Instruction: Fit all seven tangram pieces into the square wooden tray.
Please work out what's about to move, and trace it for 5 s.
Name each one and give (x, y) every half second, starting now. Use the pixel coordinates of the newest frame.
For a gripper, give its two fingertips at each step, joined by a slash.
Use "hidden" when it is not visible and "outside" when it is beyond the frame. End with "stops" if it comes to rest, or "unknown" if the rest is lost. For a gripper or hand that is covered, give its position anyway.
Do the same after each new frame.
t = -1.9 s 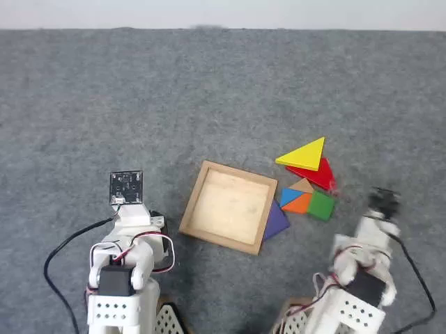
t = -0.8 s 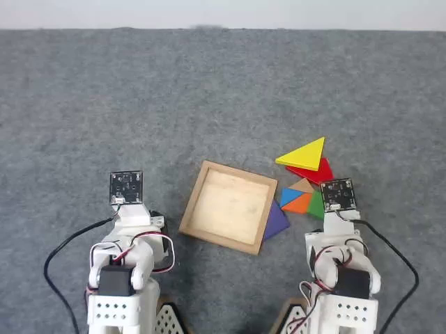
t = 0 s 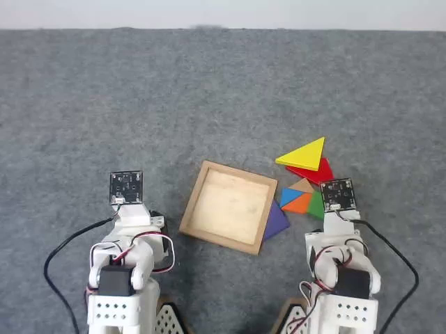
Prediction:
large yellow triangle: (306, 156) (306, 156) (306, 156) (306, 156) (306, 156) (306, 156) (306, 156) (306, 153) (306, 150) (305, 147) (305, 146)
large red triangle: (316, 173) (316, 173) (316, 173) (316, 173) (316, 173) (316, 173) (316, 173) (318, 172) (323, 170) (329, 169) (332, 170)
right gripper: (330, 229)/(337, 228) (330, 229)/(337, 228) (318, 229)/(325, 228) (290, 235)/(296, 231) (329, 223)/(336, 222) (332, 208)/(341, 206) (310, 174)/(323, 167) (306, 171)/(320, 157) (308, 172)/(323, 154) (311, 168)/(325, 152) (310, 166)/(325, 152)

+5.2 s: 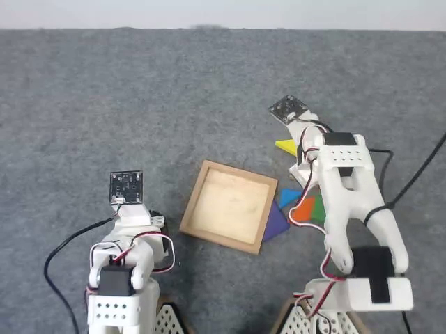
large red triangle: (333, 170) (337, 171) (340, 174) (340, 174) (340, 174) (340, 174) (337, 179) (334, 184) stops
green square: (323, 209) (323, 209) (323, 211) (324, 210) (323, 210) (323, 210) (323, 212) (323, 227) stops
right gripper: (310, 165)/(325, 152) (320, 167)/(335, 154) (322, 170)/(338, 157) (329, 168)/(344, 156) (327, 171)/(345, 161) (324, 173)/(344, 161) (323, 174)/(344, 161) (325, 180)/(346, 171) (325, 179)/(347, 173) (324, 177)/(346, 171) (322, 175)/(344, 169)

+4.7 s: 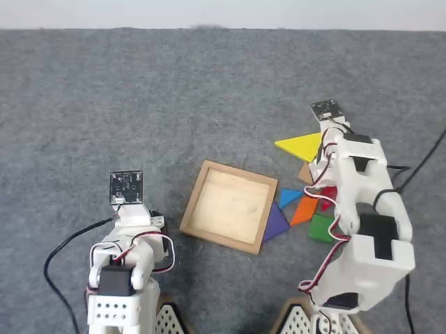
large red triangle: (332, 184) (332, 184) (333, 185) (334, 186) (334, 186) (334, 186) (334, 186) (335, 183) (337, 179) (313, 170) (260, 166)
orange parallelogram: (305, 209) (305, 209) (305, 209) (305, 209) (305, 209) (305, 209) (305, 209) (304, 209) (304, 208) (299, 211) (291, 215)
right gripper: (323, 176)/(346, 170) (321, 175)/(343, 168) (320, 174)/(341, 168) (325, 180)/(347, 174) (327, 184)/(349, 177) (326, 186)/(347, 178) (325, 183)/(346, 181) (326, 179)/(347, 179) (328, 176)/(347, 176) (305, 169)/(324, 167) (254, 170)/(272, 163)

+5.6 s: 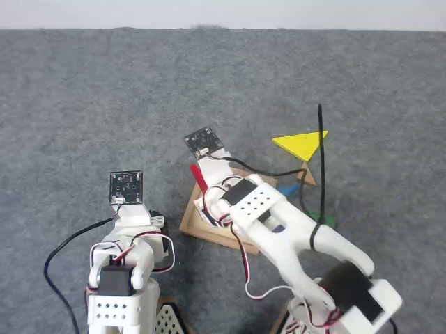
large red triangle: (215, 188) (217, 187) (219, 187) (220, 186) (222, 188) (222, 192) (220, 196) (218, 201) (217, 202) (217, 202) (210, 198)
right gripper: (209, 193)/(226, 184) (210, 191)/(228, 184) (210, 189)/(230, 185) (211, 187)/(232, 186) (224, 178)/(244, 175) (229, 180)/(247, 177) (229, 191)/(243, 187) (229, 202)/(240, 197) (235, 204)/(244, 199) (247, 199)/(254, 196) (231, 204)/(237, 200)

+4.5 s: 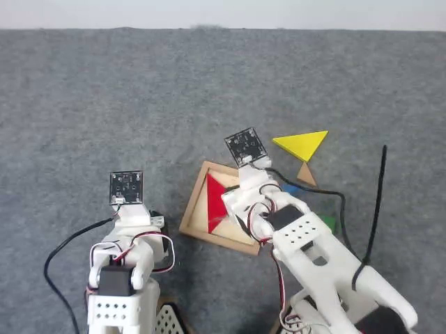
square wooden tray: (229, 207) (227, 207) (227, 207) (228, 207) (238, 200) (247, 191) (245, 187) stops
large red triangle: (217, 202) (210, 198) (208, 198) (209, 198) (218, 193) (226, 187) stops
small blue triangle: (286, 191) (286, 191) (286, 191) hidden hidden hidden hidden (298, 184) stops
medium purple triangle: hidden hidden (274, 225) (274, 225) (284, 228) (294, 230) stops
right gripper: (247, 199)/(254, 196) (231, 204)/(237, 200) (254, 194)/(260, 191) (264, 195)/(271, 192) (272, 183)/(279, 181) (276, 163)/(283, 161) (284, 153)/(292, 150) (312, 151)/(323, 144) (308, 148)/(317, 136) (304, 145)/(311, 127) (306, 143)/(312, 124)

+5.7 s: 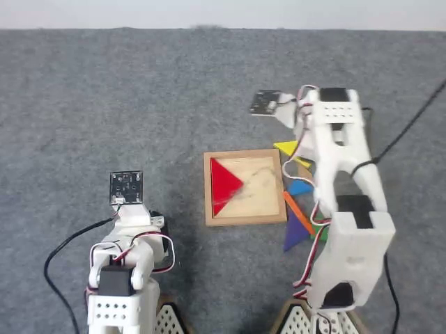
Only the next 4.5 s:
large yellow triangle: (303, 148) (305, 147) (325, 154) (354, 179) (369, 190) (369, 192) (370, 194) (369, 192) (368, 189) (365, 189)
right gripper: (309, 138)/(314, 120) (307, 152)/(309, 136) (323, 153)/(328, 138) (347, 166)/(361, 157) (367, 165)/(384, 168) (353, 176)/(374, 176) (352, 186)/(374, 185) (358, 186)/(378, 188) (360, 183)/(378, 184) (360, 180)/(378, 182)

